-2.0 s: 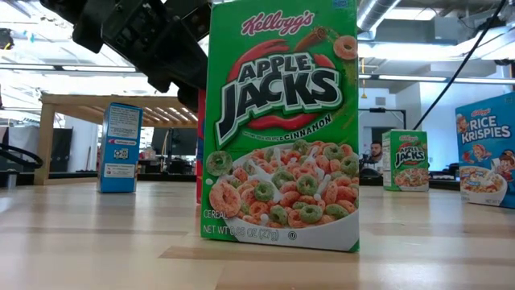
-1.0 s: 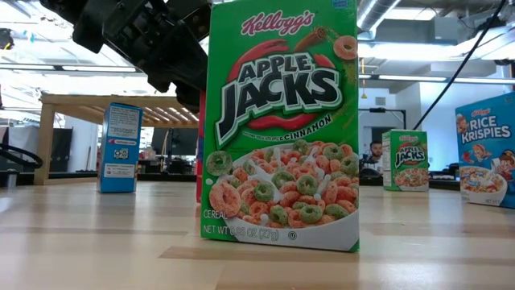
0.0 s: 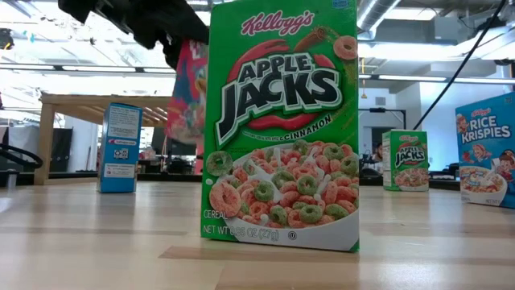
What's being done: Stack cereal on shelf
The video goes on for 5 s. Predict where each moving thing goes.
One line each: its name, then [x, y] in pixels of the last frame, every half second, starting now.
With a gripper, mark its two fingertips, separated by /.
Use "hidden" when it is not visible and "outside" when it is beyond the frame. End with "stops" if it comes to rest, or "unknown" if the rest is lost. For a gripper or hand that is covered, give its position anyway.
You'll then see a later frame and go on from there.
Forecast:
red Froot Loops cereal box: [201, 94] [188, 47] [189, 49] [187, 62] [189, 72] [196, 85] [198, 87] [194, 86] stops
robot's left gripper: [227, 55]/[216, 35] [205, 15]/outside [199, 22]/[199, 12] [190, 43]/[194, 37] [185, 57]/[190, 50] [196, 76]/[202, 69] [196, 77]/[202, 70] [193, 82]/[201, 74] [181, 61]/[191, 52] [181, 47]/[184, 31] [187, 77]/[193, 66]

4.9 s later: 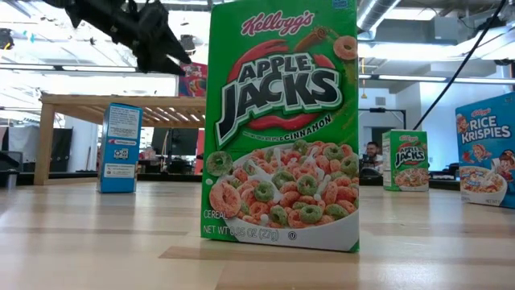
robot's left gripper: [185, 73]/[190, 61] [192, 92]/[201, 84] [184, 94]/[197, 91] [184, 83]/[196, 76] [184, 53]/[188, 36] [180, 28]/outside [177, 14]/outside [177, 14]/outside [173, 22]/outside stops
robot's right gripper: outside outside outside outside outside outside outside [377, 22]/[377, 26] [373, 62]/[367, 61] [388, 83]/[376, 87] [401, 97]/[391, 98]

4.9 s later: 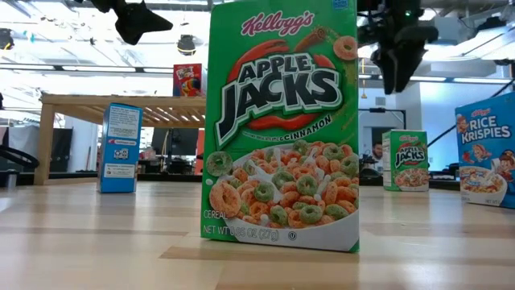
green Apple Jacks cereal box: [405, 160] [405, 160] [405, 160] [405, 160] [405, 160] [406, 160] [411, 160] [393, 145] [382, 119] [362, 78] [348, 52]
robot's left gripper: [172, 24]/outside [172, 24]/outside [172, 24]/outside [172, 24]/outside [172, 24]/outside [172, 25]/outside [172, 24]/outside [174, 31]/[167, 0] [179, 29]/outside [185, 24]/outside [217, 33]/[212, 3]
robot's right gripper: [398, 93]/[387, 95] [406, 115]/[399, 115] [400, 124]/[393, 124] [399, 136]/[391, 136] [400, 141]/[393, 140] [399, 141]/[394, 141] [404, 140]/[401, 140] [386, 123]/[382, 124] [378, 95]/[374, 98] [358, 51]/[353, 59] [338, 18]/[333, 30]

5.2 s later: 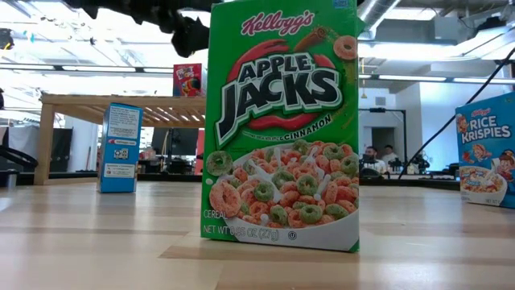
green Apple Jacks cereal box: hidden hidden hidden hidden hidden hidden hidden hidden hidden [192, 2] [179, 15]
robot's left gripper: [231, 38]/[230, 9] [262, 33]/[266, 6] [291, 37]/[301, 11] [300, 37]/[311, 15] [302, 34]/[309, 19] [304, 31]/[309, 17] [304, 32]/[309, 18] [302, 35]/[307, 22] [272, 22]/[276, 9] outside [166, 8]/outside
robot's right gripper: [333, 12]/[327, 25] [326, 5]/[321, 20] [326, 5]/[321, 20] [327, 6]/[322, 20] [327, 6]/[322, 20] [327, 6]/[322, 20] [328, 4]/[322, 19] [331, 2]/[323, 21] outside/[334, 15] outside outside

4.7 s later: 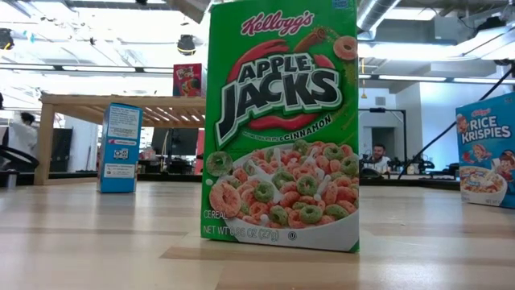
green Apple Jacks cereal box: [192, 2] [173, 22] [155, 42] [137, 63] [137, 73] [140, 83] [141, 86] [142, 86] [143, 86] [148, 85] [150, 85]
robot's left gripper: outside [157, 20]/[166, 12] [137, 35]/[149, 33] [127, 51]/[141, 50] [128, 60]/[141, 60] [134, 76]/[148, 76] [136, 80]/[149, 81] [135, 82]/[149, 82] [135, 84]/[150, 83] [139, 89]/[153, 88] [137, 89]/[156, 87]

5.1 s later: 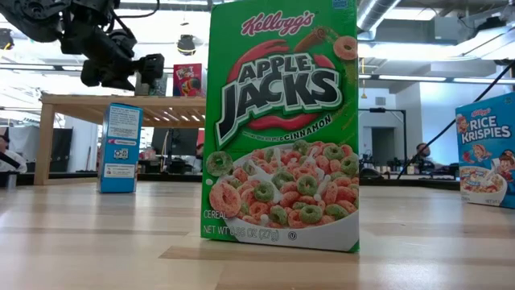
robot's left gripper: [136, 87]/[155, 85] [125, 82]/[145, 78] [133, 75]/[150, 66] [151, 69]/[163, 56] [143, 76]/[158, 69] [143, 85]/[160, 79] [145, 85]/[162, 79] [136, 86]/[155, 81] [146, 86]/[163, 76] [146, 81]/[162, 72] [146, 93]/[163, 86]

